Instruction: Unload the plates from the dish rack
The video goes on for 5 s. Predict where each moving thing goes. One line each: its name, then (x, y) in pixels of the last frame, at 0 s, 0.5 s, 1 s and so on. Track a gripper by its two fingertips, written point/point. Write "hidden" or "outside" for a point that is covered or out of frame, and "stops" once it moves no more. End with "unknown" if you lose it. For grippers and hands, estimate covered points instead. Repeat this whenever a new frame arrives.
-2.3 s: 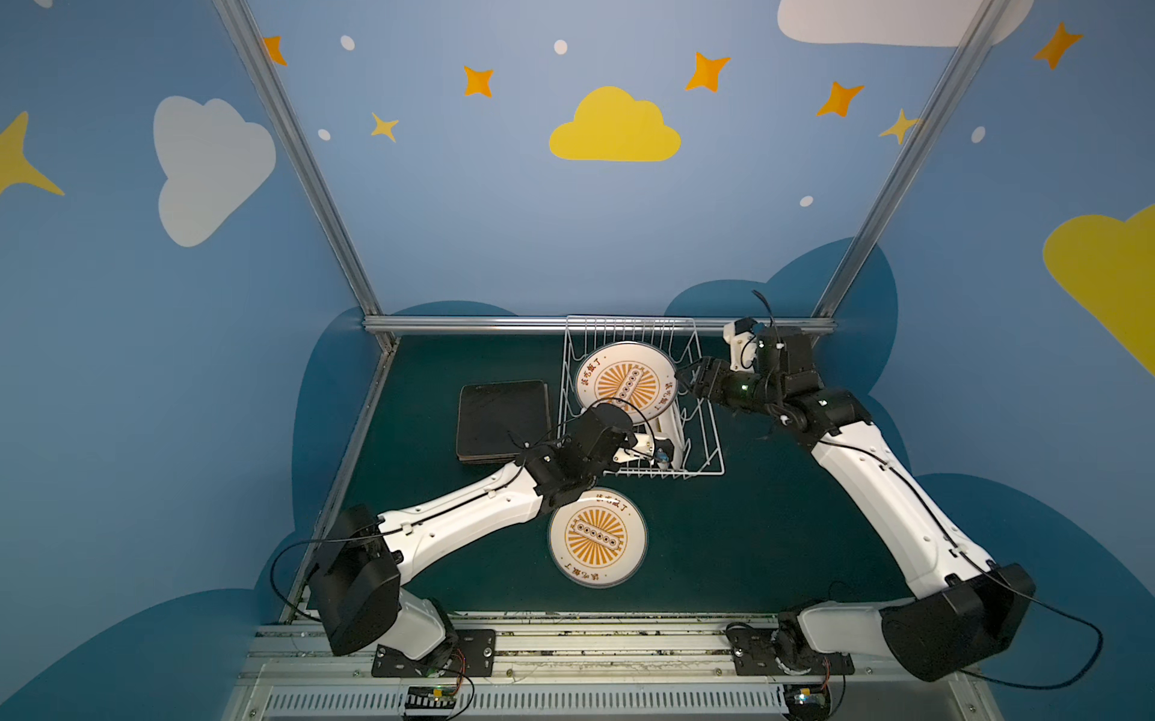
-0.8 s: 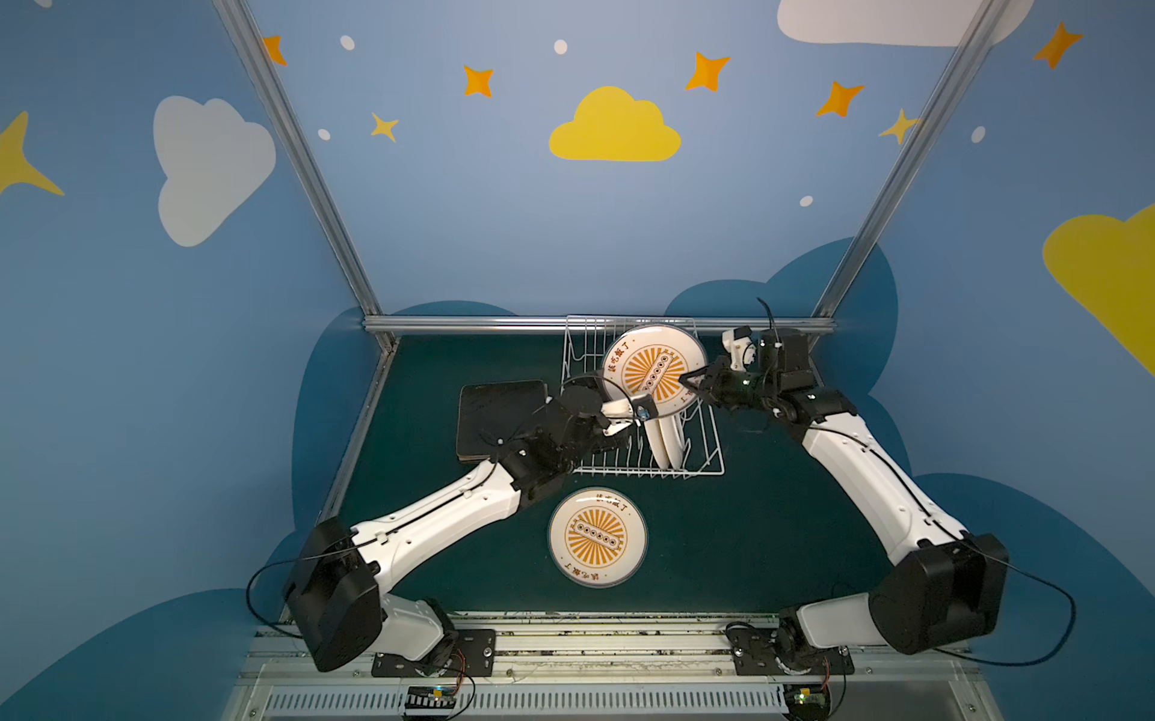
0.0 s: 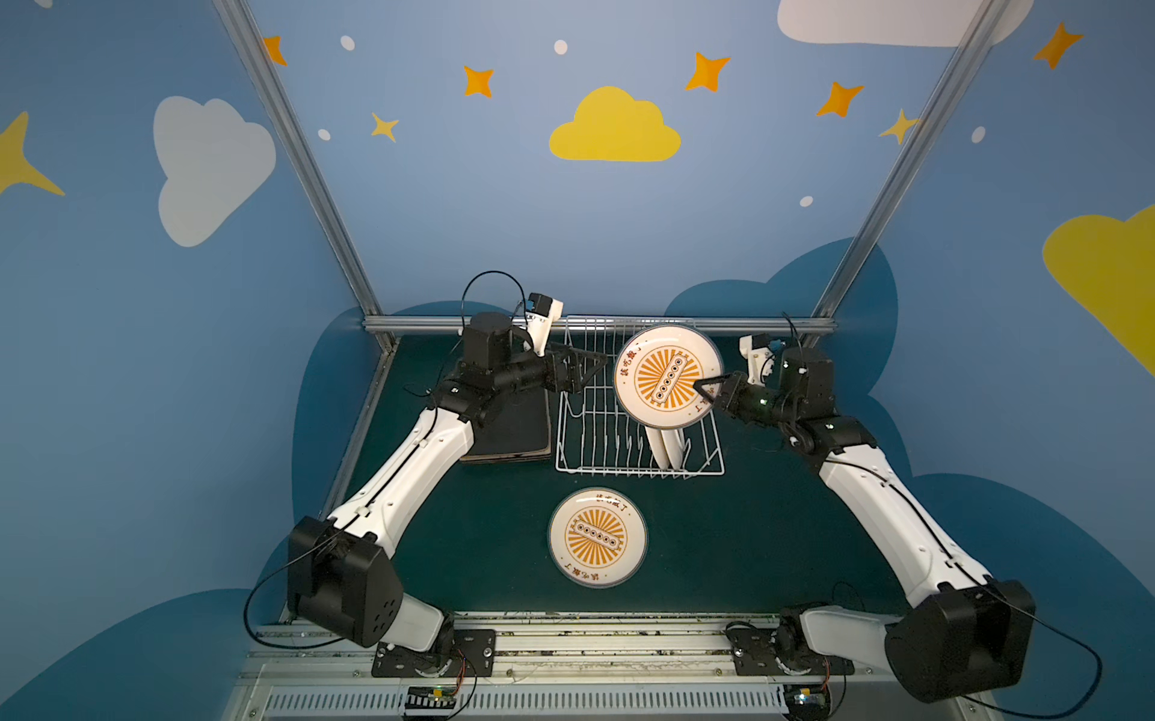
white plate with orange sunburst: (670, 377) (661, 378) (653, 380) (643, 393) (633, 408) (621, 431) (607, 486) (592, 541) stops
left gripper: (610, 357)/(603, 373) (631, 365)/(622, 377) (632, 373)/(628, 379) (622, 387)/(619, 391) (610, 402)/(607, 406) (598, 425)/(595, 429) (584, 477)/(581, 480) (570, 530)/(567, 532) (574, 529)/(569, 531) stops
right gripper: (693, 384)/(698, 389) (684, 384)/(690, 388) (678, 384)/(683, 389) (680, 392)/(684, 400) (683, 401)/(686, 414) (685, 416)/(687, 431) (679, 448)/(686, 461) (673, 481)/(684, 490) (670, 484)/(682, 493) stops

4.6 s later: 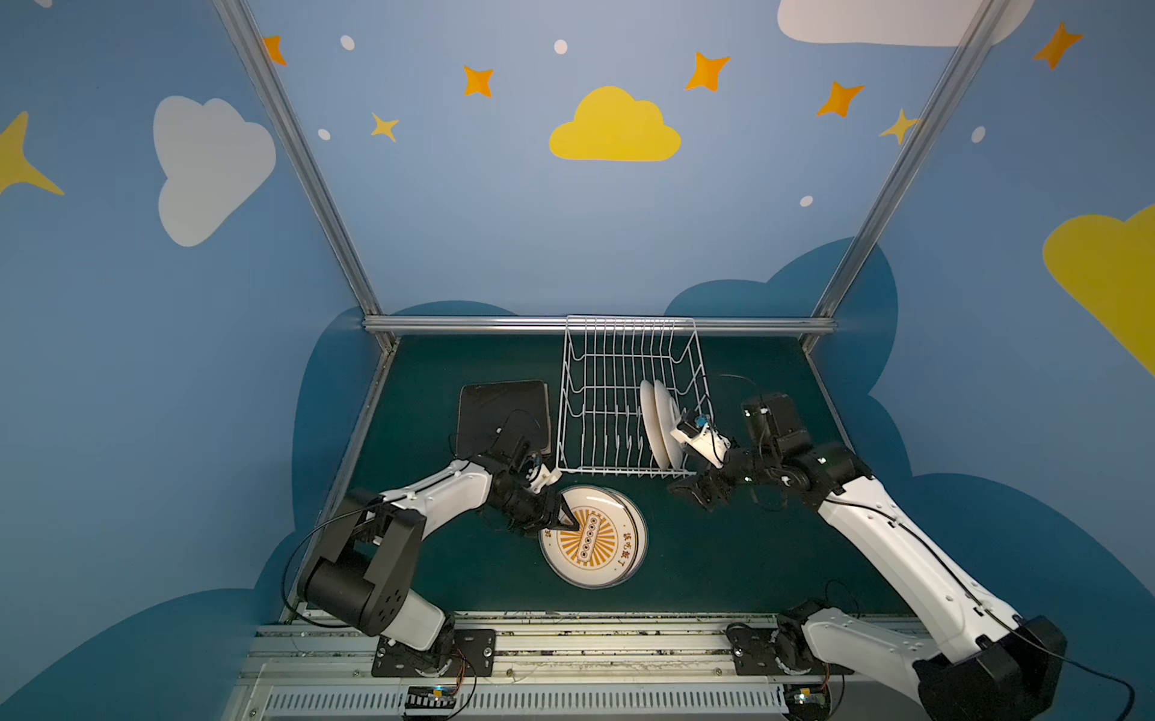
left gripper: (579, 526)/(570, 530) (578, 522)/(570, 526) (575, 516)/(568, 521) (570, 501)/(563, 510) (575, 457)/(569, 473) (613, 413)/(607, 429) (640, 393)/(635, 408) (650, 403)/(643, 410) (654, 407)/(645, 412) stops
right gripper: (666, 487)/(679, 496) (665, 487)/(677, 496) (664, 486)/(676, 495) (664, 482)/(676, 491) (673, 469)/(683, 479) (680, 454)/(687, 467) (685, 446)/(690, 460) (690, 440)/(693, 456) stops

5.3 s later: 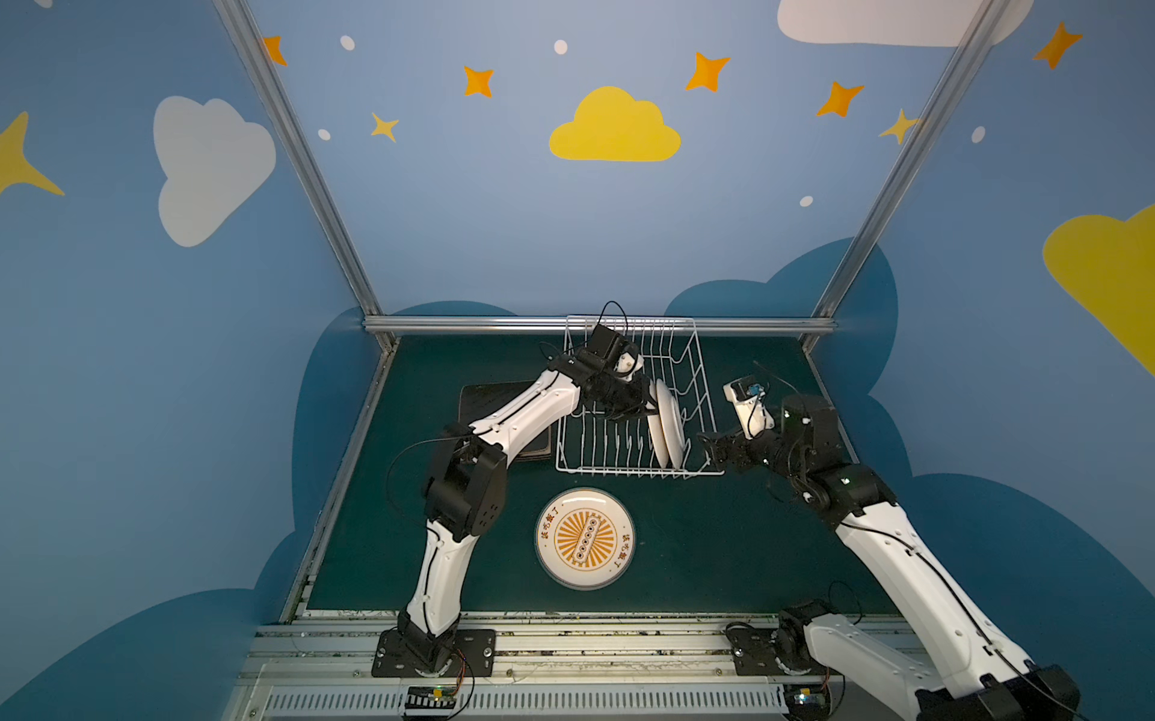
white plate with orange sunburst: (655, 422) (653, 413) (647, 404) (641, 395) (635, 386) (625, 374) (610, 357) (606, 341) (624, 366) (639, 373) (640, 375)
left gripper: (657, 409)/(650, 411) (659, 400)/(652, 402) (652, 392)/(645, 394) (645, 383)/(638, 386) (639, 375)/(632, 379) (627, 364)/(620, 368) (614, 357)/(606, 360) (607, 363)/(602, 364) (613, 390)/(617, 395) (619, 399)/(623, 406) (619, 399)/(624, 410)
right gripper: (695, 438)/(698, 454) (695, 433)/(698, 449) (693, 430)/(697, 447) (691, 428)/(695, 445) (689, 425)/(693, 443) (685, 420)/(689, 438) (682, 405)/(684, 423) (675, 368)/(678, 386) (672, 352)/(676, 370) (668, 363)/(674, 377) (672, 372)/(677, 381)

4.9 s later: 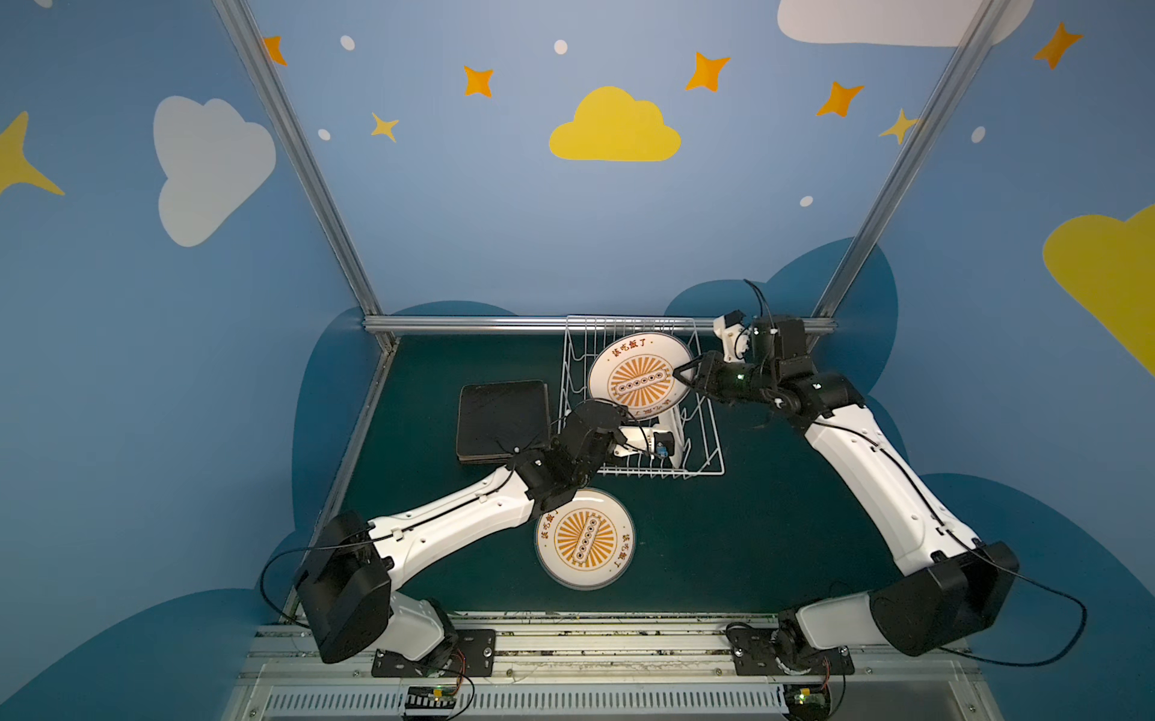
white plate with orange sunburst: (641, 375) (640, 377) (645, 374) (644, 383) (638, 384) (633, 387) (629, 390) (613, 402) (576, 438) (552, 499) (567, 526)
left gripper: (621, 402)/(624, 409) (613, 386)/(621, 411) (596, 389)/(609, 422) (589, 382)/(584, 408) (599, 378)/(591, 395) (601, 380)/(592, 393) (597, 383)/(592, 390) (581, 396)/(577, 400) (541, 436)/(540, 442) (518, 499)/(516, 505) (532, 521)/(529, 526)
right gripper: (671, 371)/(677, 380) (675, 377)/(680, 384) (683, 376)/(688, 381) (682, 384)/(687, 388) (676, 384)/(682, 389) (671, 387)/(676, 392) (665, 389)/(672, 396) (661, 387)/(669, 399) (668, 397)/(673, 411) (680, 407)/(684, 424) (680, 409)/(684, 425)

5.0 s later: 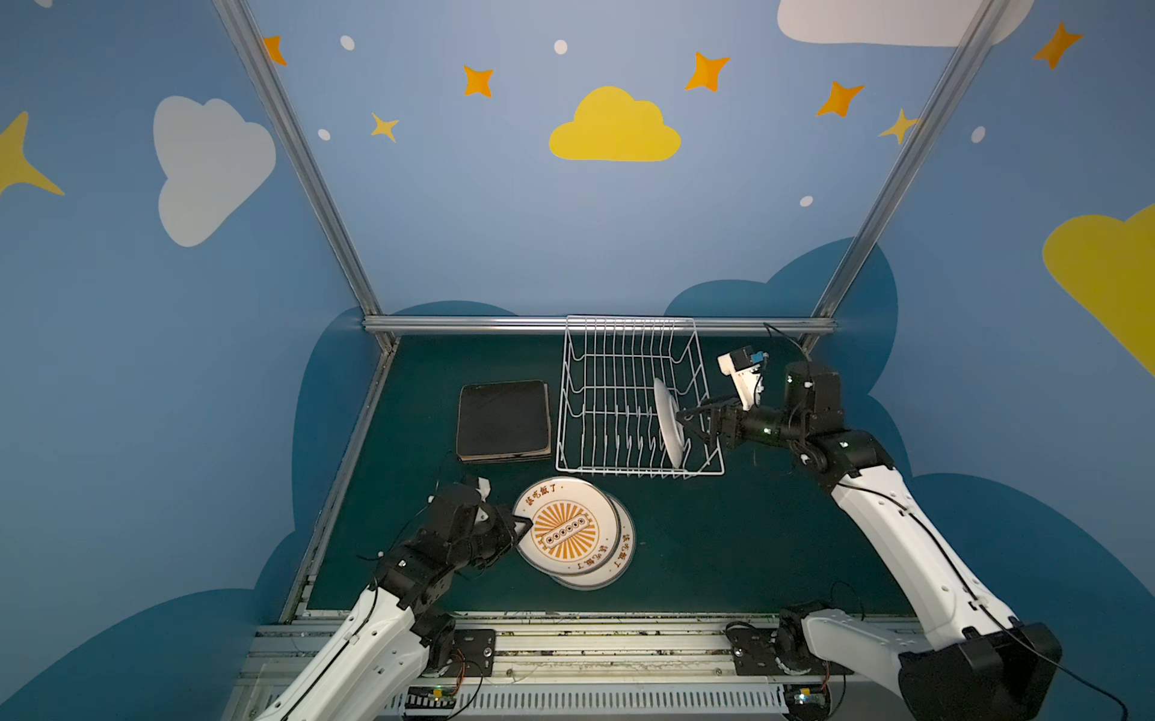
left gripper: (532, 521)/(529, 526) (531, 543)/(527, 546) (541, 531)/(536, 536) (552, 519)/(545, 525) (556, 512)/(549, 519) (557, 509)/(550, 516) (556, 520)/(549, 526) (559, 517)/(550, 522) (579, 465)/(573, 474) (606, 406)/(601, 418) (668, 406)/(655, 413)
right gripper: (680, 409)/(684, 425) (677, 413)/(682, 427) (676, 413)/(681, 427) (675, 413)/(681, 427) (674, 414)/(680, 428) (673, 416)/(679, 430) (672, 416)/(677, 431) (671, 418)/(677, 432) (678, 419)/(682, 434) (688, 420)/(691, 436) (698, 424)/(702, 442)

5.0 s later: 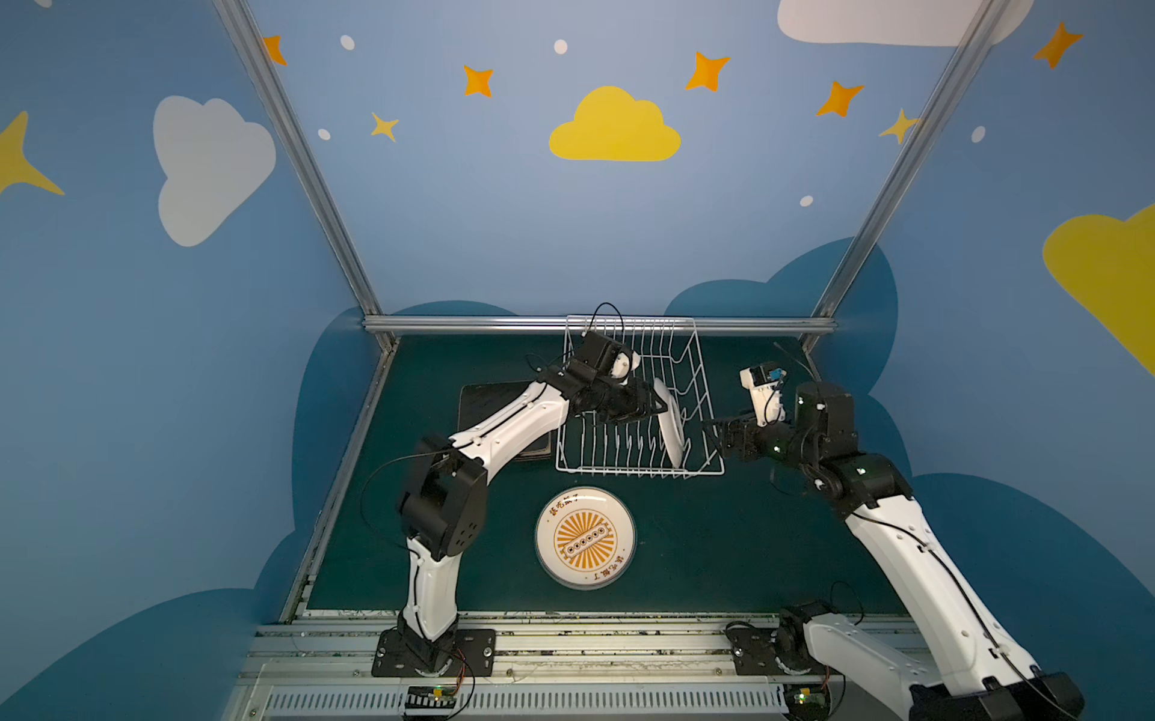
white plate with red characters: (670, 424) (670, 424) (670, 424) (670, 424) (673, 424) (675, 422) (674, 409) (668, 389) (626, 374) stops
left gripper: (668, 406)/(655, 413) (677, 407)/(662, 415) (672, 413)/(661, 418) (673, 416)/(662, 420) (679, 416)/(670, 418) (680, 409)/(673, 411) (679, 396)/(672, 398) (674, 385)/(666, 386) (627, 401)/(621, 400) (624, 403)/(623, 407) (626, 402)/(628, 409)
right gripper: (698, 424)/(702, 442) (707, 422)/(711, 443) (710, 418)/(713, 442) (711, 416)/(715, 442) (711, 416)/(715, 442) (713, 415)/(716, 442) (719, 406)/(722, 435) (725, 399)/(725, 429) (720, 388)/(718, 418) (711, 381)/(710, 408) (689, 380)/(693, 400)

